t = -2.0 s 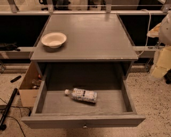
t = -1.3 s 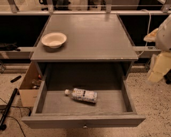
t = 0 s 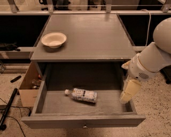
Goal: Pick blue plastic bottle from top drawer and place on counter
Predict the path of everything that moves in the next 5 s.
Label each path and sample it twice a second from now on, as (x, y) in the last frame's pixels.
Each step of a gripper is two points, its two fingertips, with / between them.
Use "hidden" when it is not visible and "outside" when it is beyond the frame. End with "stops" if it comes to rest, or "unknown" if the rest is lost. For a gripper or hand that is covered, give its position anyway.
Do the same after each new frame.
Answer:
robot gripper with yellow fingers: (123, 102)/(122, 66) (115, 107)/(117, 76) (104, 111)/(109, 84) (95, 113)/(102, 89) (94, 111)/(101, 87) (90, 103)/(98, 81) (90, 103)/(98, 81) (87, 106)/(95, 85) (84, 109)/(92, 90) (85, 107)/(92, 91) (86, 105)/(91, 92)

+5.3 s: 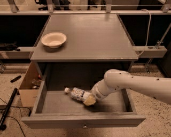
plastic bottle with blue label: (81, 95) (83, 93) (89, 90) (94, 84) (94, 75) (93, 67) (93, 54) (91, 43) (91, 37) (91, 38) (91, 40)
robot gripper with yellow fingers: (86, 104)/(90, 93) (88, 103)/(92, 91) (95, 100)/(99, 87) (101, 95)/(105, 80) (101, 86)/(105, 71) (101, 78)/(105, 62) (100, 64)/(104, 49) (98, 53)/(102, 39) (98, 47)/(102, 33) (98, 48)/(102, 34) (98, 49)/(102, 36)

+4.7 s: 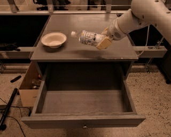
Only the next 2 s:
plastic bottle with blue label: (91, 39) (91, 41) stops
robot gripper with yellow fingers: (98, 48)/(102, 34) (98, 50)/(102, 37) stops

